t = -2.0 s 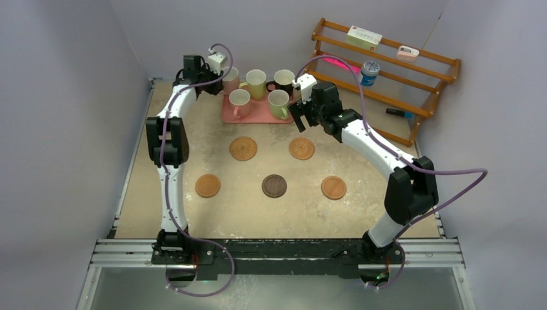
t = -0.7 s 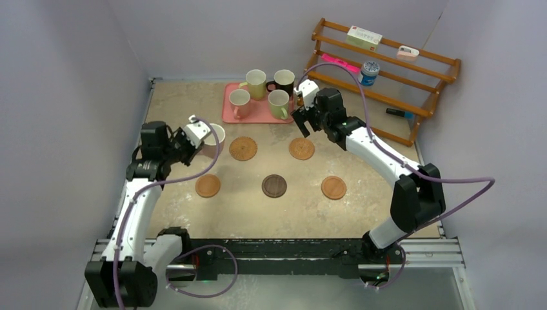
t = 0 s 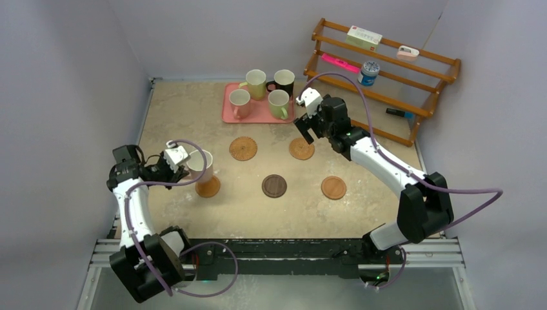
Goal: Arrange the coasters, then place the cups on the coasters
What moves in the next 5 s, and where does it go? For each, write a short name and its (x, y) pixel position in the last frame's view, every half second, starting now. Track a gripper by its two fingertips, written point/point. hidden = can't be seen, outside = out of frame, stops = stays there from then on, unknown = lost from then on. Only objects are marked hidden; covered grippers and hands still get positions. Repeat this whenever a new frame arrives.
pale pink mug: (200, 166) (204, 172) (206, 175) stops
robot's left gripper: (187, 168)/(189, 171) (192, 173)/(194, 177) (193, 175)/(194, 178) (193, 177)/(195, 181) (192, 177)/(194, 181) (191, 174)/(194, 182) (187, 167)/(196, 187) (173, 149)/(188, 172) (154, 131)/(179, 149) stops
robot's right gripper: (305, 130)/(324, 113) (304, 128)/(324, 112) (304, 128)/(324, 112) (304, 128)/(324, 112) (304, 128)/(324, 112) (304, 128)/(324, 112) (304, 128)/(324, 111) (285, 91)/(305, 78) (276, 78)/(297, 68) (275, 81)/(295, 72) (273, 84)/(289, 75)

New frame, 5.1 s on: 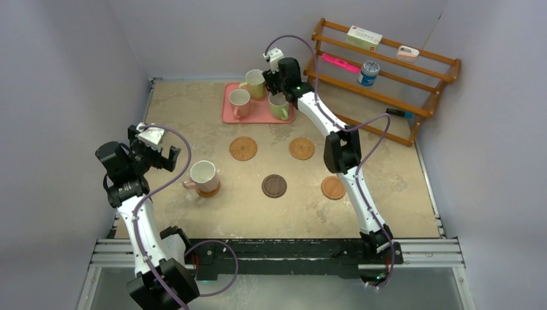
black mug: (283, 83) (283, 83) (285, 79) (301, 78) (327, 106) (334, 125) (334, 131) stops
robot's left gripper: (154, 135)/(179, 148) (154, 136)/(180, 149) (154, 136)/(180, 149) (156, 136)/(181, 149) (158, 136)/(183, 150) (164, 140)/(188, 154) stops
robot's right gripper: (272, 85)/(287, 76) (275, 83)/(275, 83) (275, 76)/(275, 76) (289, 69)/(290, 69) (326, 110)/(326, 109) (331, 123)/(331, 123) (328, 127)/(328, 127) (326, 129)/(327, 127) (322, 130)/(333, 115) (311, 118)/(329, 103) (319, 119)/(339, 105)

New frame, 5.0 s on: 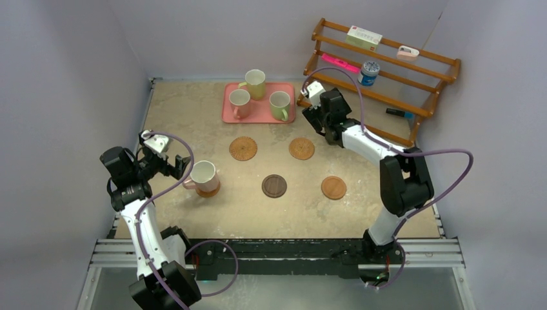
robot's right gripper: (320, 119)/(339, 105) (322, 119)/(342, 105) (313, 122)/(331, 109) (321, 127)/(340, 113) (325, 136)/(345, 122) (329, 144)/(349, 130) (338, 142)/(360, 130) (341, 143)/(361, 133) (339, 141)/(352, 134) (341, 139)/(348, 135) (343, 140)/(346, 138)

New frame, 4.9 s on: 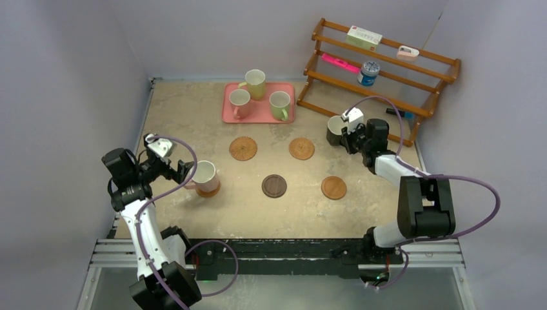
black mug: (338, 130) (347, 130) (347, 140) (341, 158) (339, 172) (339, 178) stops
robot's right gripper: (342, 139)/(345, 138) (351, 140)/(354, 138) (354, 148)/(357, 146) (349, 165)/(351, 161) (349, 179)/(350, 175) (350, 182)/(351, 179) (349, 182)/(350, 179) (349, 181)/(350, 178) (349, 183)/(350, 179) (349, 183)/(350, 179) (348, 187)/(350, 179)

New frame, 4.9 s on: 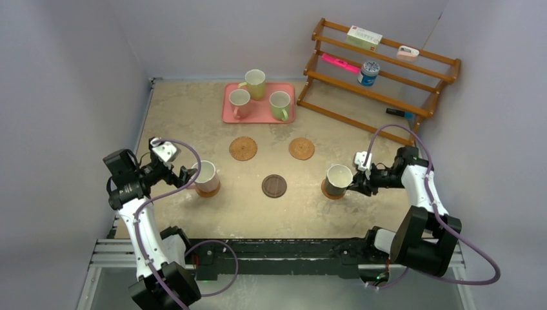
robot's left gripper: (177, 149)/(196, 168) (177, 148)/(197, 168) (177, 148)/(197, 168) (174, 145)/(195, 164) (171, 142)/(193, 161) (171, 141)/(194, 160) (168, 140)/(191, 156) (188, 115)/(207, 133) (205, 76)/(224, 94) (220, 84)/(239, 98) (225, 98)/(245, 109)
robot's right gripper: (348, 186)/(350, 179) (348, 194)/(353, 174) (350, 196)/(357, 172) (359, 177)/(373, 155) (365, 147)/(388, 135) (339, 141)/(360, 129) (326, 136)/(347, 123) (324, 135)/(346, 121) (325, 135)/(347, 121) stops

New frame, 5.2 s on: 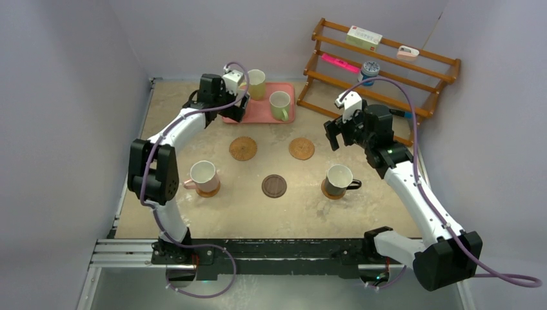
salmon pink mug: (240, 104) (240, 104) (240, 104) (240, 104) (240, 104) (240, 104) (240, 104) (240, 104) (241, 103) (245, 109) (241, 122)
robot's left gripper: (224, 103)/(245, 113) (226, 106)/(246, 115) (229, 108)/(245, 115) (231, 105)/(244, 110) (232, 106)/(242, 110) (234, 107)/(238, 109) (234, 108)/(237, 109) (233, 106)/(236, 107) (232, 106)/(235, 108) (236, 114)/(238, 117) (231, 126)/(232, 130)

